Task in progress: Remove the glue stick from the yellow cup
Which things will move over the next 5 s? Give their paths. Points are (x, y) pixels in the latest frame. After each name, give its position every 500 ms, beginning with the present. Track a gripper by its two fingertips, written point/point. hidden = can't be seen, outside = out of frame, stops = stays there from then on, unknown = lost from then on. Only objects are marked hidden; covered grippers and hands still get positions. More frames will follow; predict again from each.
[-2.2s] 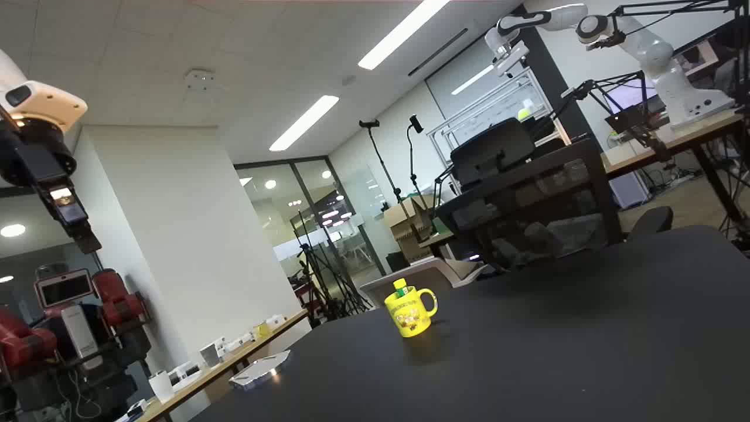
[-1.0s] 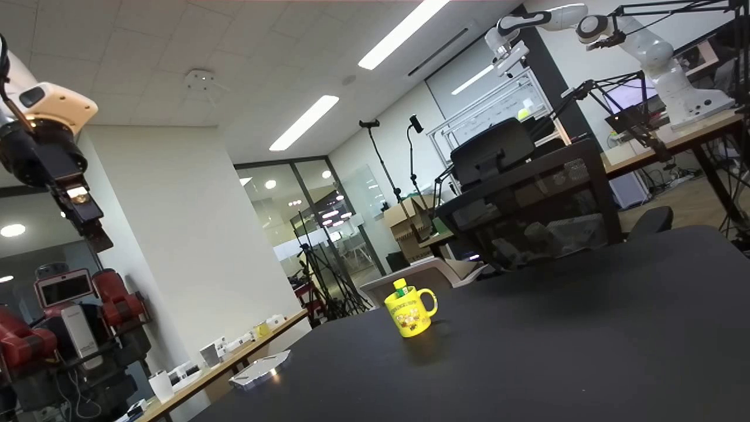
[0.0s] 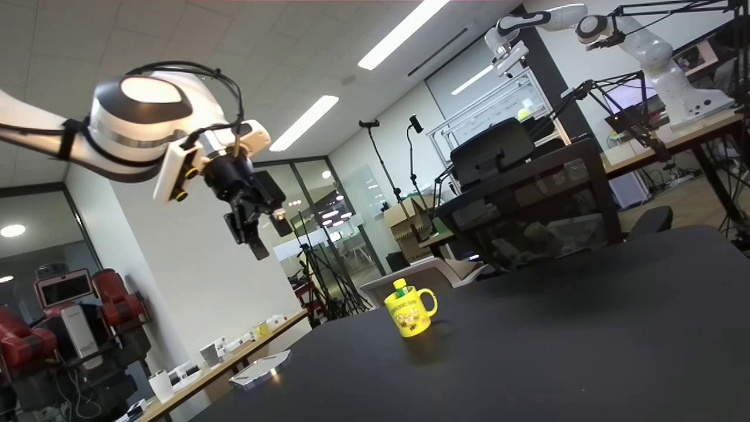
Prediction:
gripper: (286, 235)/(264, 257) (359, 230)/(335, 249) (370, 229)/(345, 248) (372, 229)/(347, 248) (389, 231)/(365, 248) (390, 230)/(367, 246) (385, 240)/(362, 253) (397, 256)/(373, 266) (406, 271)/(381, 279) (410, 281)/(388, 288) (408, 289)/(398, 292)

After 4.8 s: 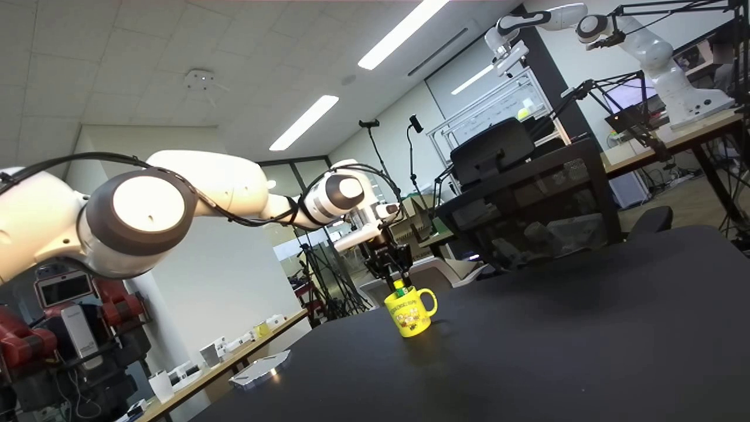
green and yellow glue stick: (409, 302) (406, 297) (391, 265) (384, 245) (378, 245) (362, 260) (344, 278) (333, 308) (341, 329) (353, 347) (362, 361)
gripper: (410, 287)/(395, 291) (406, 284)/(396, 287) (390, 251)/(381, 255) (382, 231)/(373, 236) (377, 230)/(367, 236) (365, 237)/(355, 243) (342, 256)/(331, 262) (328, 288)/(317, 295) (334, 309)/(322, 315) (349, 327)/(337, 332) (358, 341)/(345, 345)

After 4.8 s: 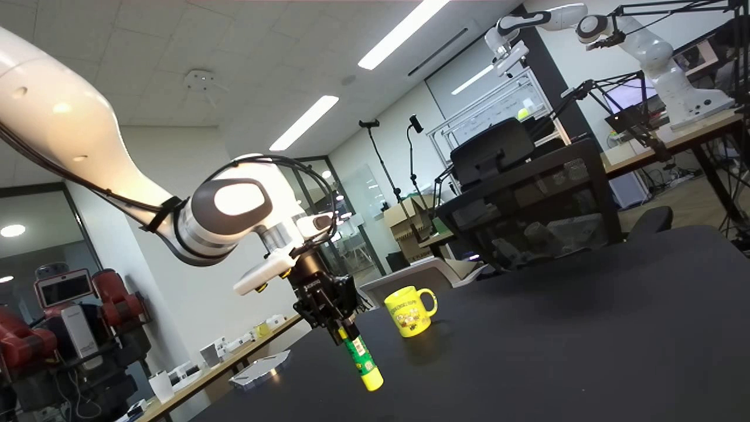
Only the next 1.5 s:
green and yellow glue stick: (360, 358) (364, 366) (365, 370) (365, 373)
gripper: (355, 337)/(343, 341) (360, 345)/(347, 349) (363, 354)/(350, 358) (366, 338)/(341, 346)

